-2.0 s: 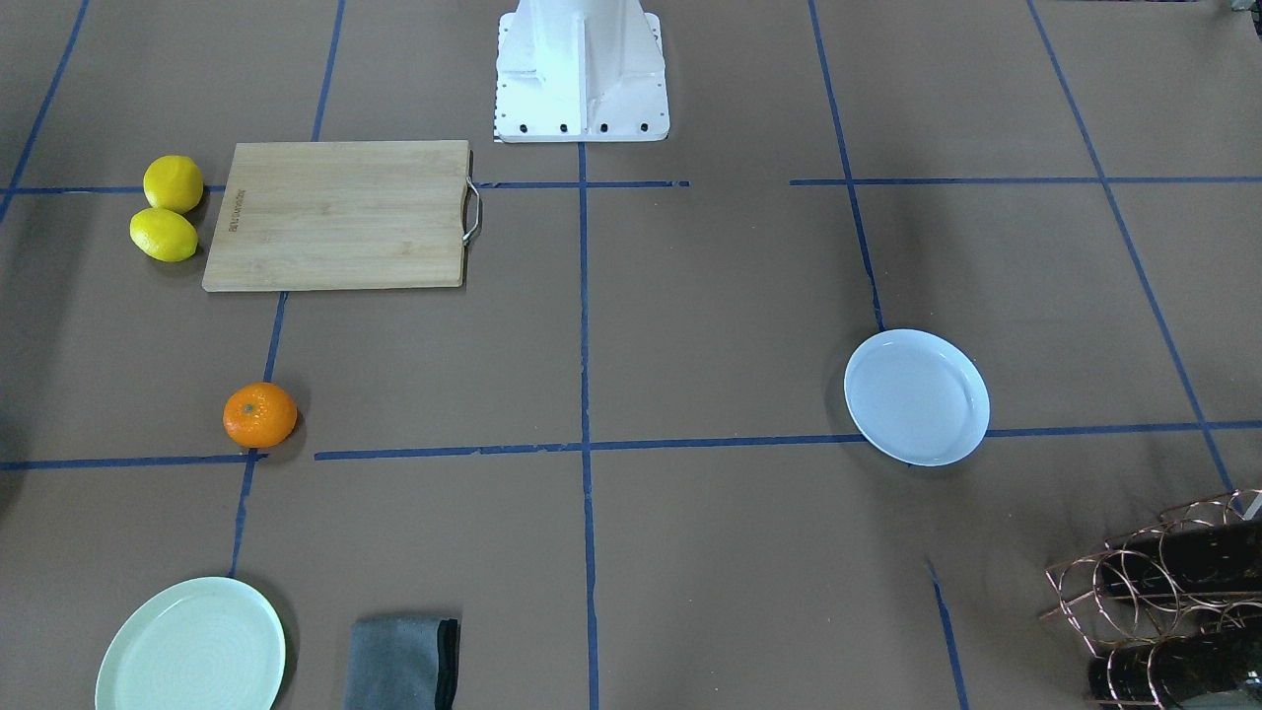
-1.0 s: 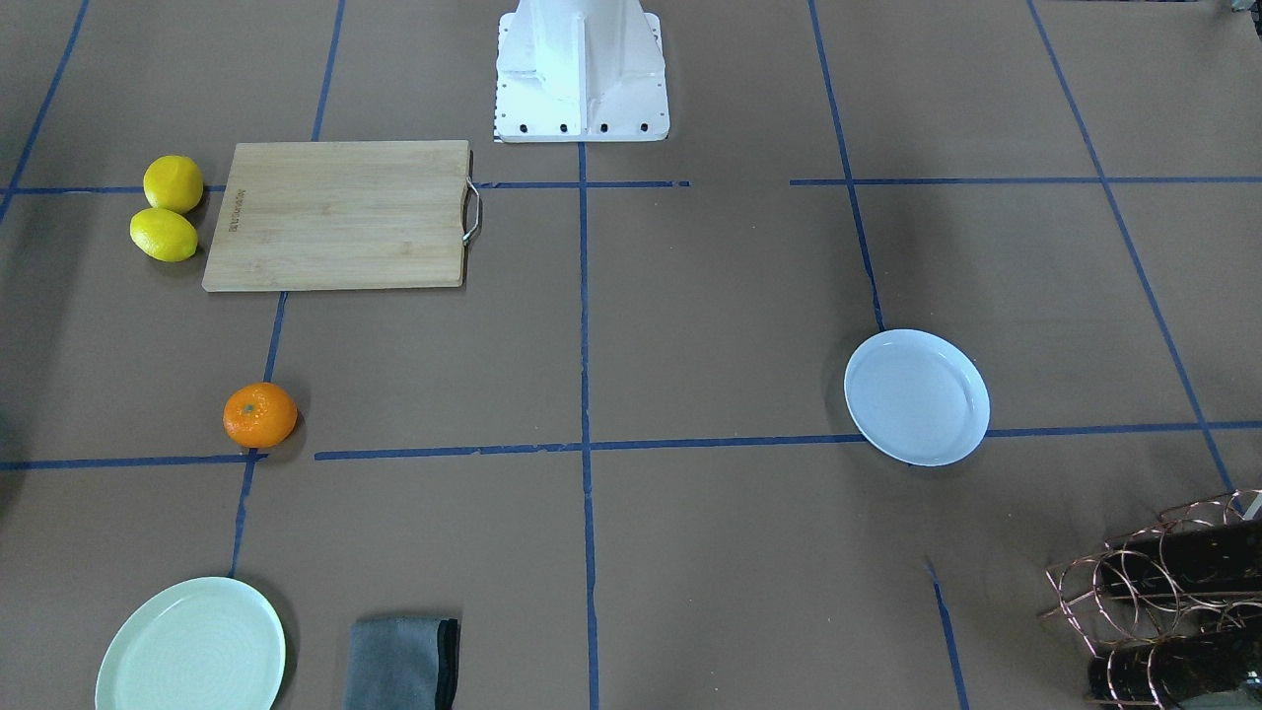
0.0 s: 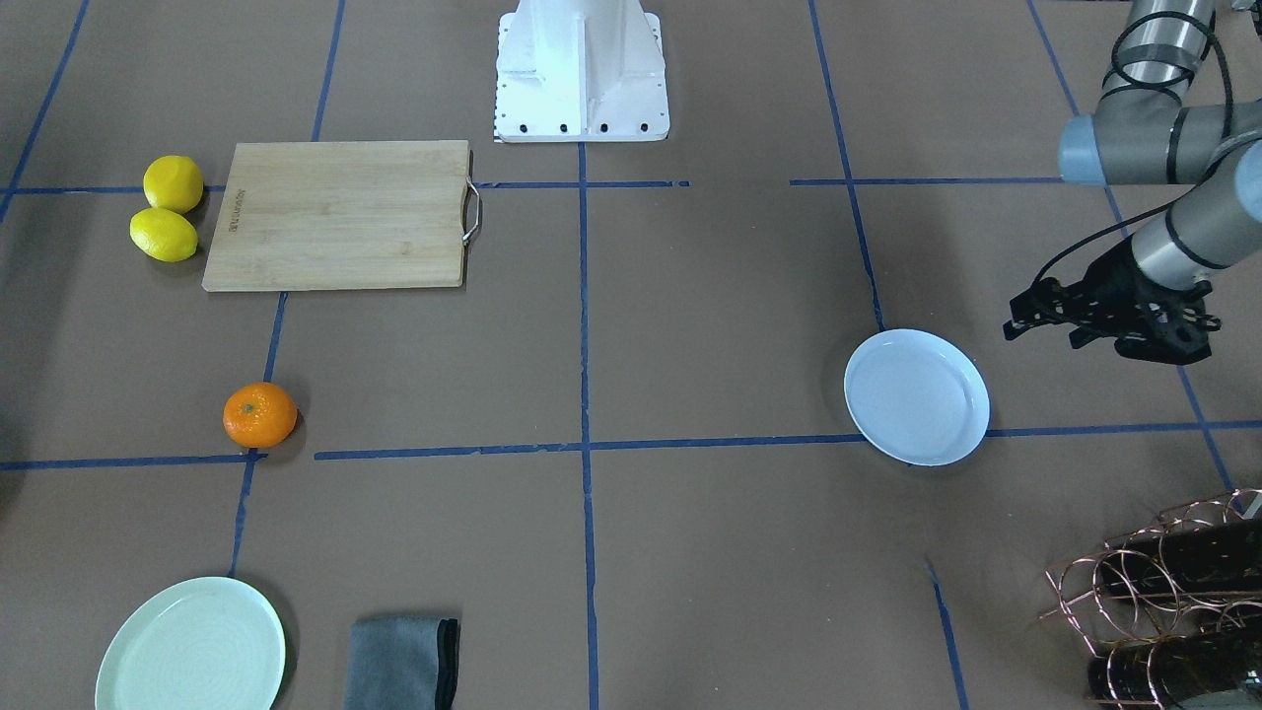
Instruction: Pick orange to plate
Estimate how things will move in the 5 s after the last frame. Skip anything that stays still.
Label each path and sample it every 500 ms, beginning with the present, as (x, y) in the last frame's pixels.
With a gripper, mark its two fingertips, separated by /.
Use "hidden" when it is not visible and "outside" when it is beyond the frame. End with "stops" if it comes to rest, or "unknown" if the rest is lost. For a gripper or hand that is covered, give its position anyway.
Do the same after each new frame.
pale blue plate: (917, 396) (917, 396) (917, 396) (891, 377) (745, 367) (600, 359) (580, 357) stops
robot's left gripper: (1071, 343)/(1009, 334) (1014, 367)/(960, 367) (980, 370)/(944, 370) (940, 378)/(937, 377) (788, 376)/(786, 376) (661, 357)/(659, 357) (644, 356)/(642, 356) (652, 342)/(615, 337) (656, 331)/(618, 326) stops
robot's right gripper: outside outside outside outside outside outside outside outside (187, 369)/(110, 390) (282, 401)/(204, 411) (280, 418)/(203, 423)

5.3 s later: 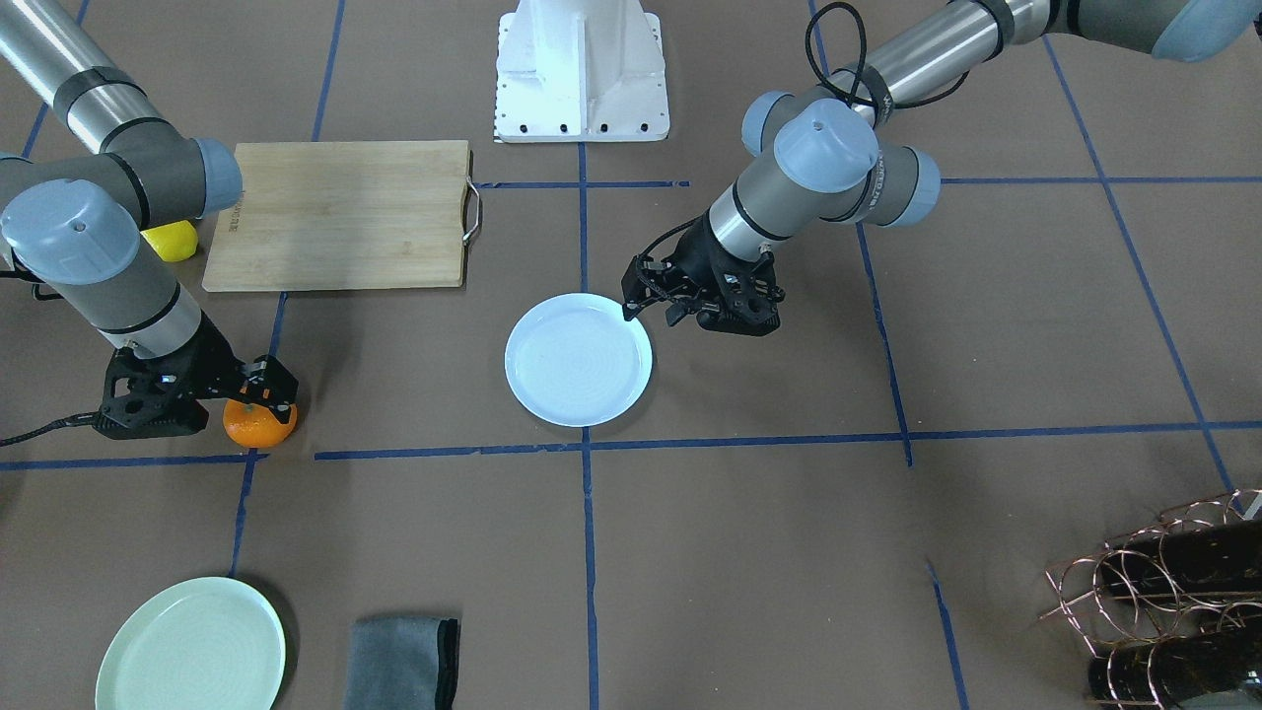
orange: (260, 416) (262, 416) (263, 416) (319, 401) (446, 367) (556, 338) (565, 347) (574, 356) stops
robot's left gripper: (663, 324)/(623, 319) (664, 320)/(624, 315) (667, 317)/(628, 311) (668, 316)/(628, 311) (679, 294)/(639, 285) (700, 285)/(660, 275) (702, 288)/(662, 278) (702, 288)/(662, 278) (702, 287)/(662, 278) (703, 288)/(663, 278) (716, 293)/(677, 284)
robot's right gripper: (286, 419)/(210, 424) (299, 413)/(224, 418) (303, 411)/(232, 417) (308, 413)/(247, 419) (462, 385)/(404, 388) (593, 339)/(538, 339) (601, 352)/(547, 348) (606, 362)/(552, 357) (608, 368)/(551, 362) (610, 352)/(544, 346) (496, 309)/(424, 310)

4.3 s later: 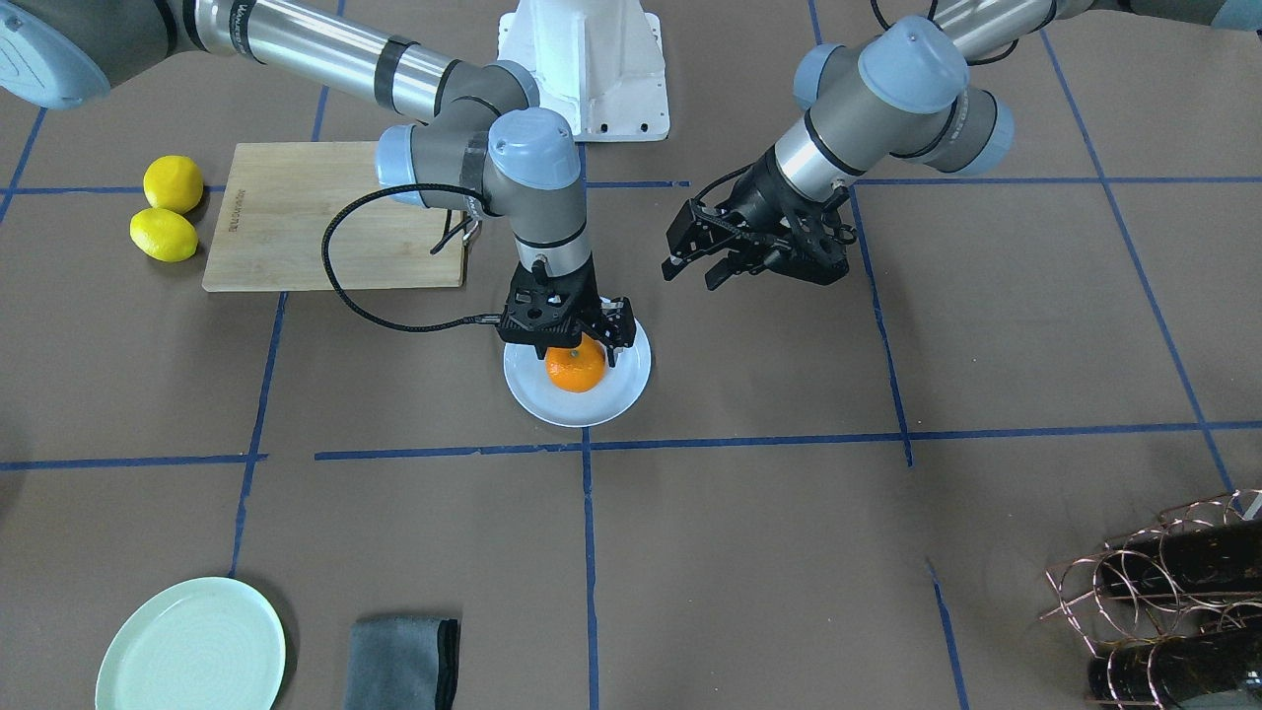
robot's left gripper: (703, 288)/(663, 278) (706, 289)/(666, 280) (754, 308)/(715, 299) (881, 337)/(840, 327) (1093, 331)/(1034, 315) outside/(1251, 276) outside outside outside outside outside
robot's right gripper: (613, 363)/(547, 357) (570, 323)/(500, 321) (343, 315)/(264, 322) (7, 334)/outside outside outside outside outside outside outside outside

